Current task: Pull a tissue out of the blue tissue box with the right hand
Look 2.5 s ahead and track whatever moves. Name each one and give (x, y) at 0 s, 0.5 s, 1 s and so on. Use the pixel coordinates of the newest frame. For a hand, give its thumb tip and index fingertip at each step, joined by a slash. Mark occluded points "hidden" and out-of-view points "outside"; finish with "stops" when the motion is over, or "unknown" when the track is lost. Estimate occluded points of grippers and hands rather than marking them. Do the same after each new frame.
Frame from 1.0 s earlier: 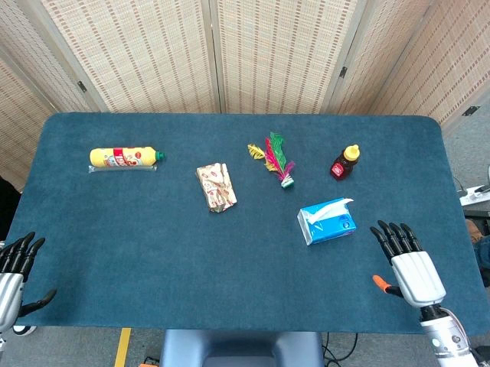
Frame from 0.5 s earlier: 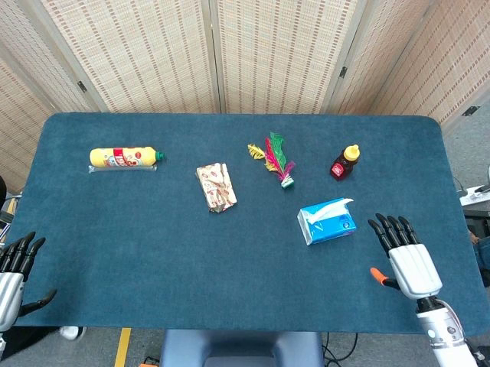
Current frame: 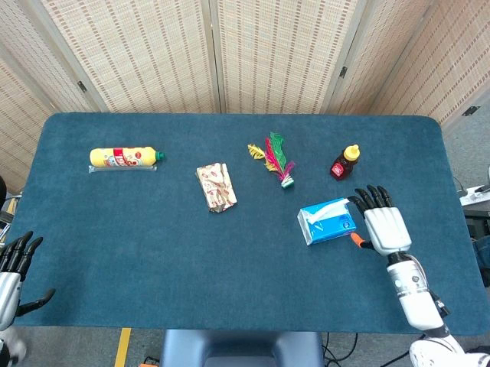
white tissue: (328, 212) (328, 212) (328, 220) (334, 239) (351, 269) (371, 268)
right hand: (352, 234)/(349, 198) (336, 219)/(334, 205) (340, 225)/(339, 214) (350, 241)/(347, 226) (372, 273)/(369, 250) (373, 266)/(373, 221)

